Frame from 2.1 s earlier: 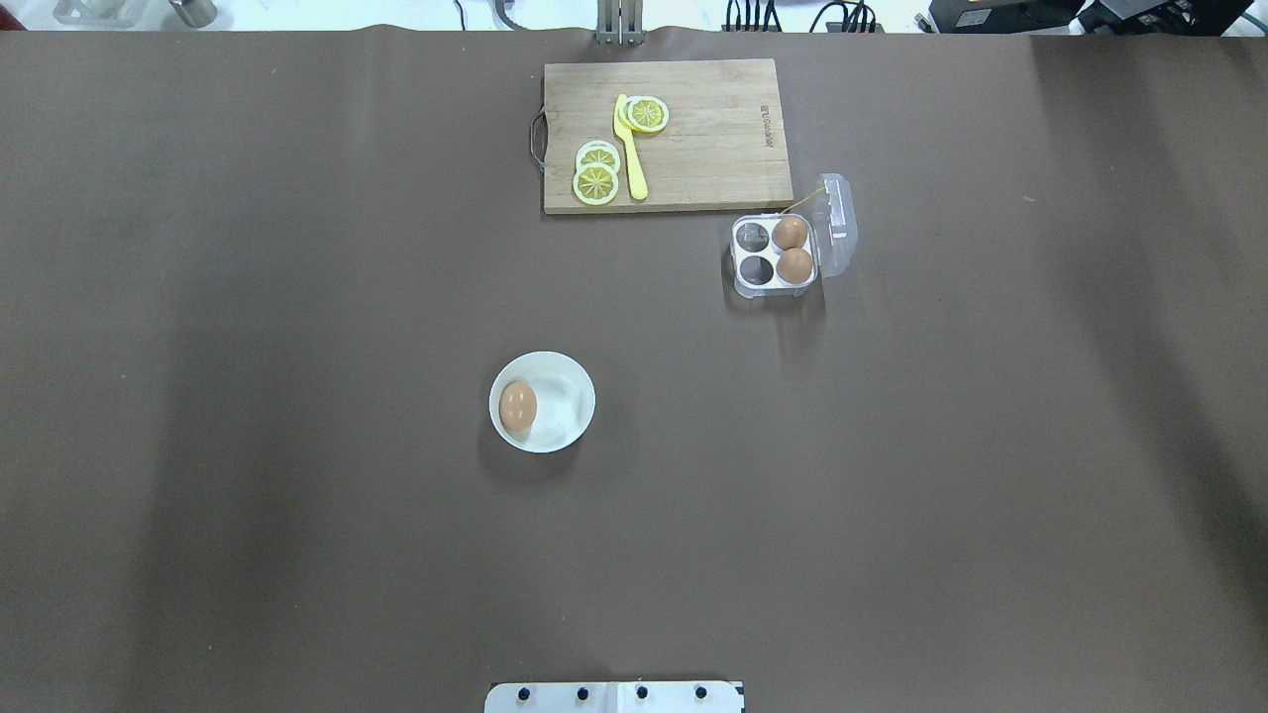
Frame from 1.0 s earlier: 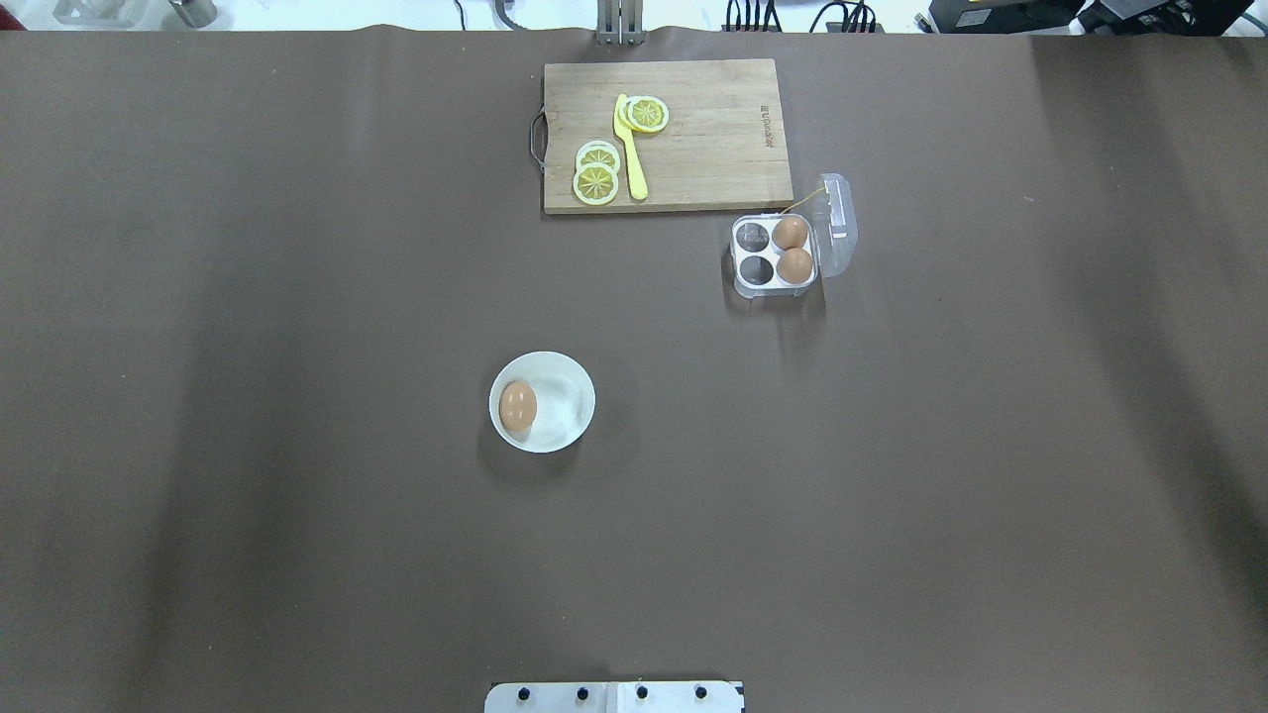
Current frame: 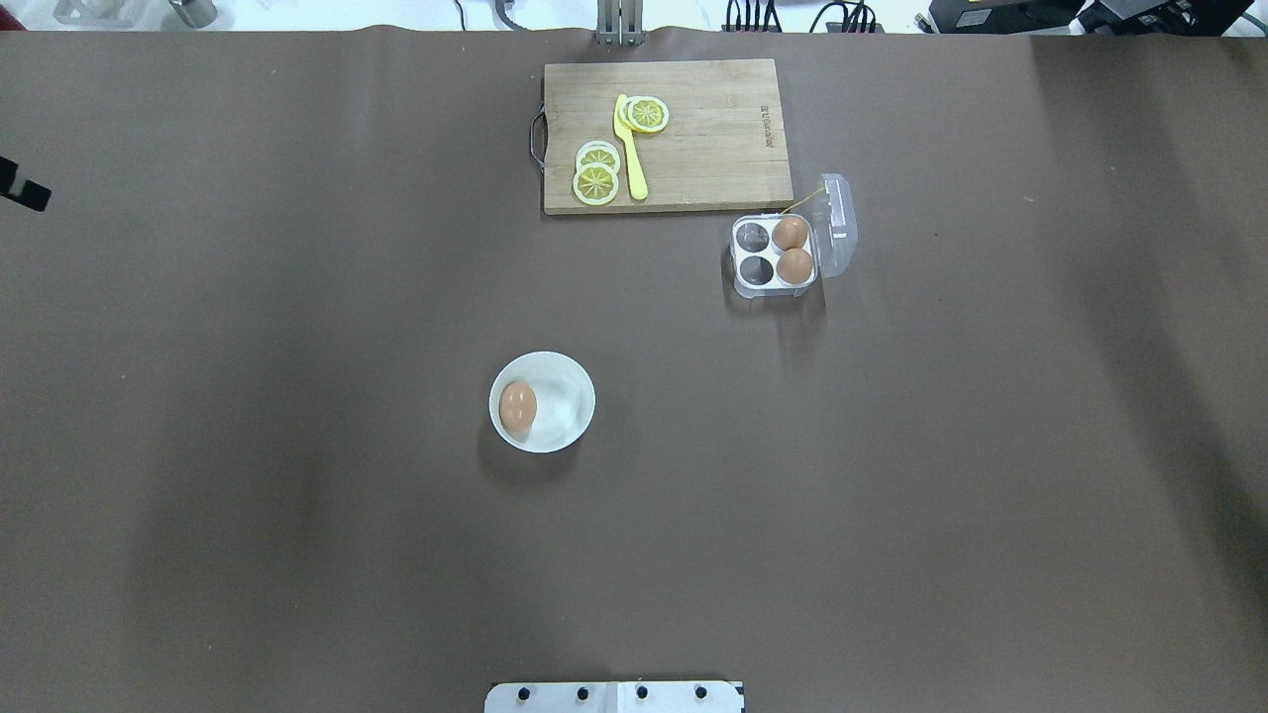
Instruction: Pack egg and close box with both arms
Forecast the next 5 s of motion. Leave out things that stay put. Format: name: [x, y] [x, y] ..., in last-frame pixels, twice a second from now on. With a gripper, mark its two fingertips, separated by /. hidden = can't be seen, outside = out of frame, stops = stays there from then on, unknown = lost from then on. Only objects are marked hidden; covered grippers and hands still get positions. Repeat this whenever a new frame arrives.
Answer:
robot's left gripper: outside/[37, 202] [155, 208]/[223, 221] [288, 242]/[357, 255] [372, 281]/[445, 285] [422, 322]/[496, 315] [465, 341]/[532, 333] [491, 354]/[556, 347] [492, 370]/[557, 365] [499, 385]/[563, 382] [505, 394]/[569, 390] [504, 397]/[569, 394]

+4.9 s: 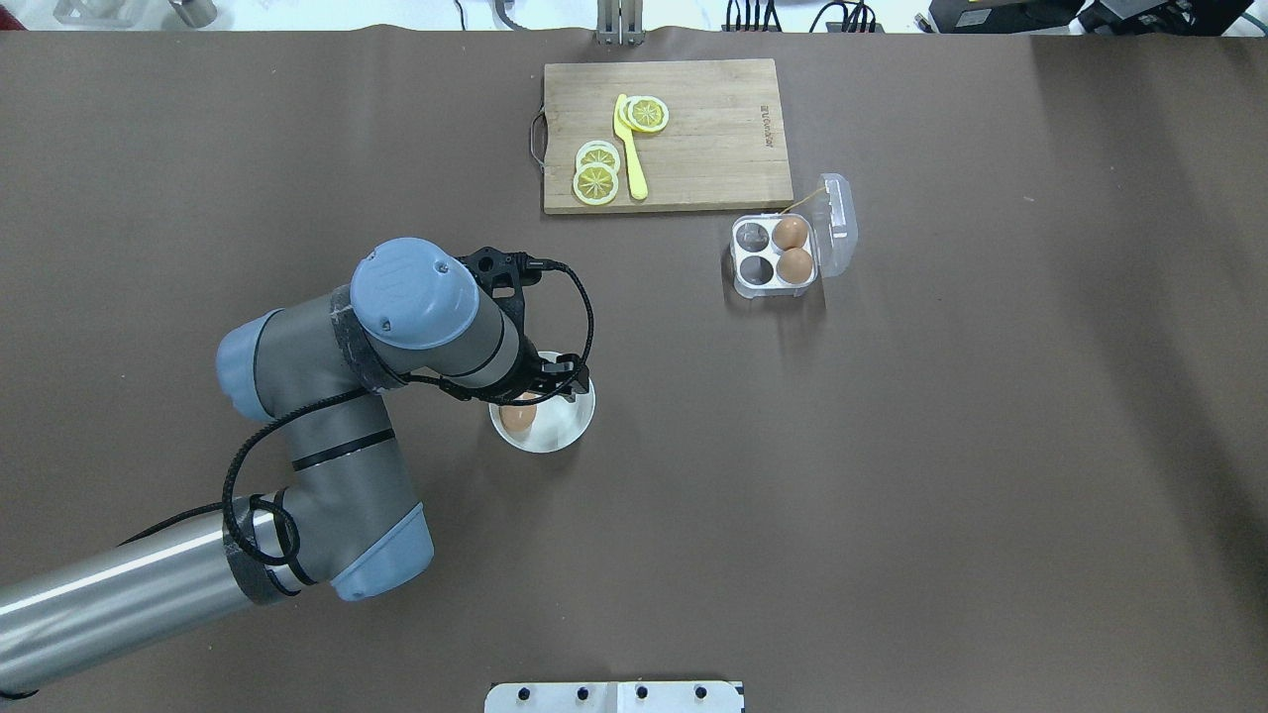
brown egg: [517, 406] [517, 406] [517, 409] [519, 421] [543, 417] [547, 416] [549, 422] [551, 422] [549, 417] [548, 393] [577, 349]
robot's left gripper: [505, 396]/[570, 393] [501, 400]/[566, 397] [502, 408]/[566, 406] [505, 417]/[568, 416] [515, 417]/[570, 416] [522, 416]/[570, 415] [526, 415]/[573, 413] [535, 412]/[573, 412] [535, 411]/[571, 412] [532, 388]/[568, 388] [556, 339]/[594, 338]

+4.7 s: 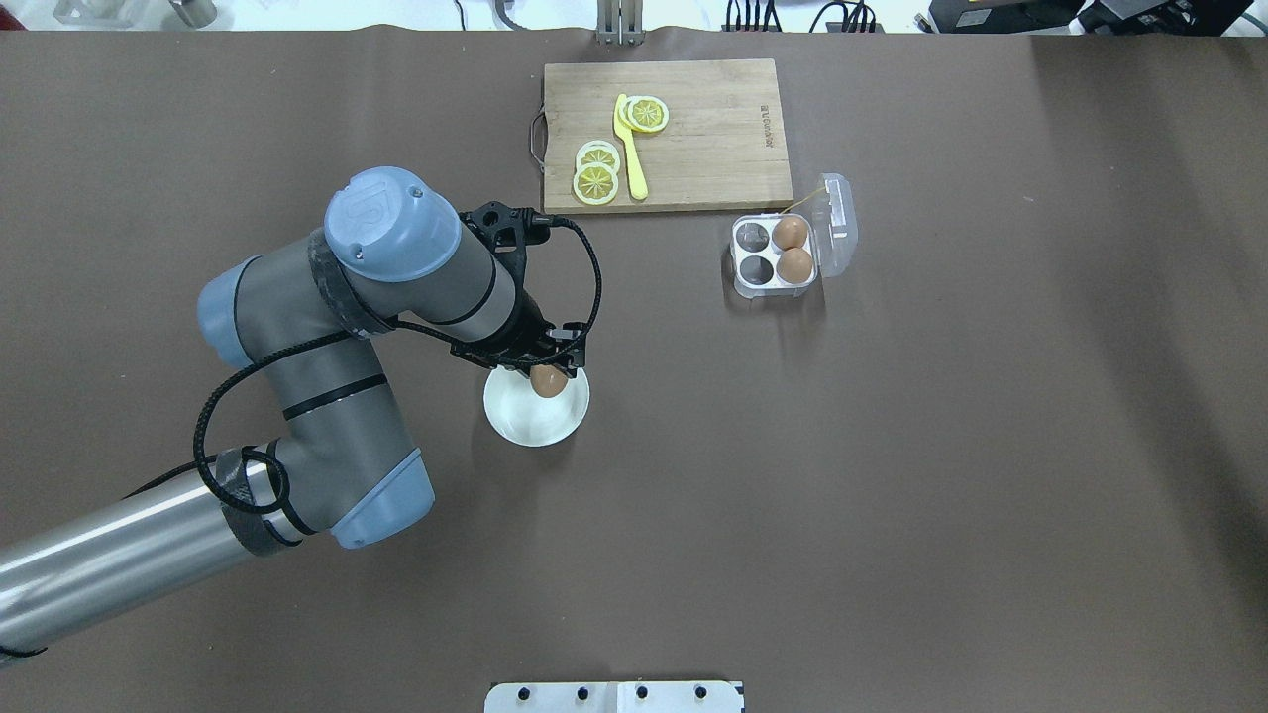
brown egg: [547, 376] [602, 325] [658, 273] [699, 234] [718, 227] [734, 269] [759, 295] [777, 285] hidden hidden hidden
robot's left gripper: [535, 369]/[572, 369] [584, 311]/[622, 309] [649, 262]/[688, 259] [685, 229]/[723, 225] [700, 216]/[738, 212] [717, 264]/[754, 262] [743, 297]/[780, 297] [751, 259]/[789, 256] [740, 226]/[776, 220] stops

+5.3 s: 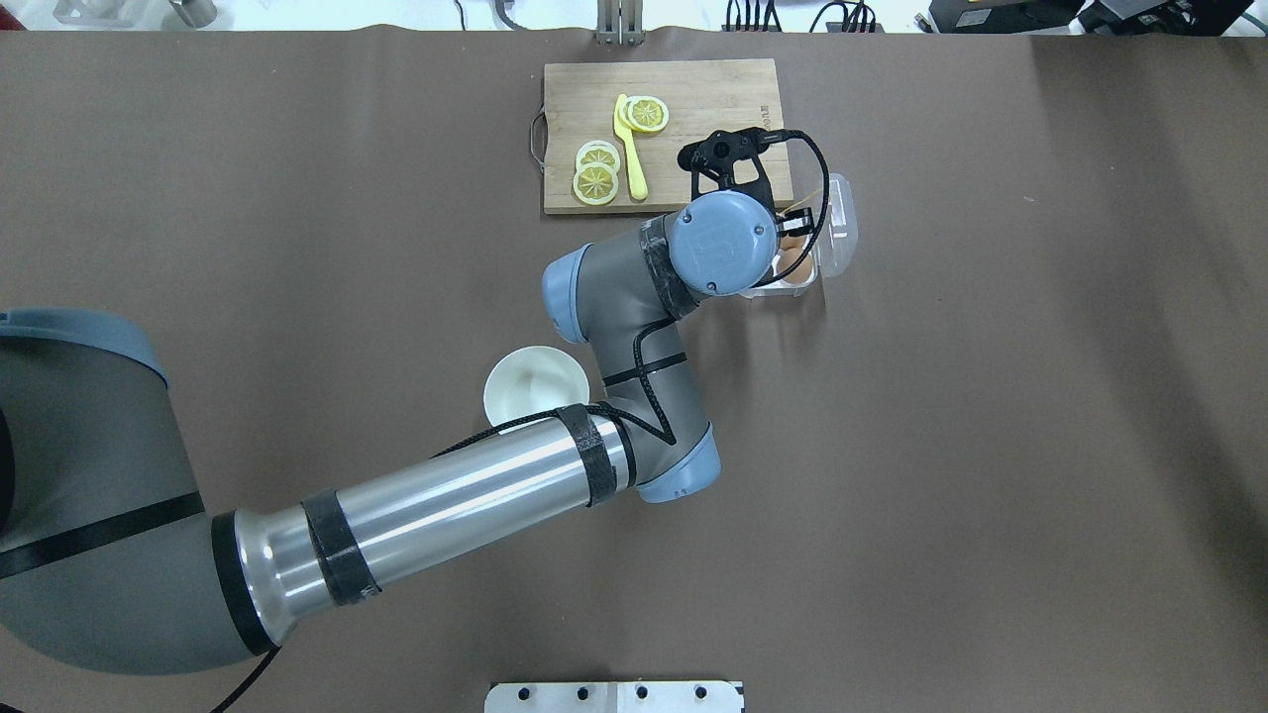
robot's left gripper: [736, 236]/[771, 228] [735, 238]/[773, 230] [724, 241]/[787, 228] [706, 237]/[781, 223] [573, 240]/[653, 237] [387, 240]/[471, 252] [199, 262]/[282, 287] [77, 296]/[154, 327] [23, 324]/[96, 354] outside/[67, 351] outside/[64, 351]
robot's right gripper: outside outside outside outside outside outside [1208, 290]/[1265, 274] [1088, 259]/[1130, 253] [1004, 248]/[1019, 247] [934, 245]/[937, 245] [873, 231]/[874, 231]

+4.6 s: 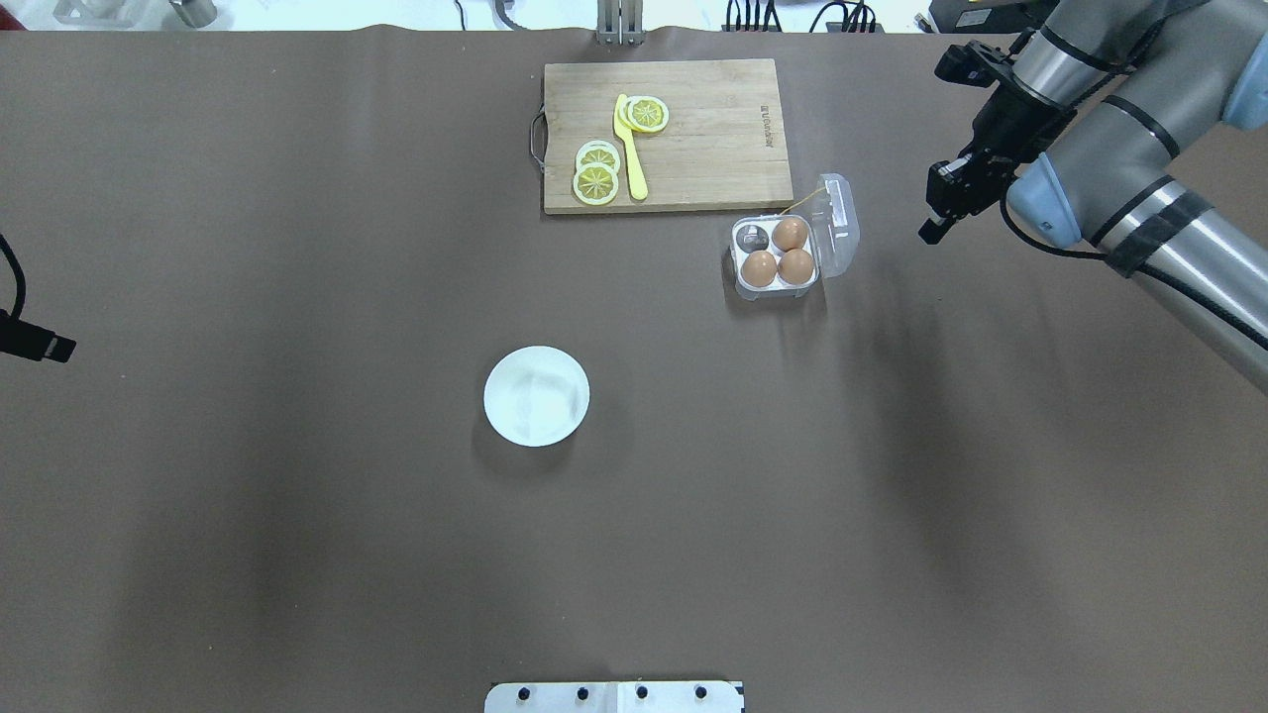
robot's left gripper: outside/[65, 351] outside/[64, 351] outside/[63, 350] outside/[60, 351] outside outside outside outside outside outside outside
robot's right gripper: [921, 241]/[924, 241] [866, 231]/[867, 231] [838, 222]/[839, 222] [797, 194]/[798, 194] [845, 154]/[855, 155] [947, 127]/[987, 131] [1078, 153]/[1129, 149] [1179, 180]/[1236, 166] outside outside outside

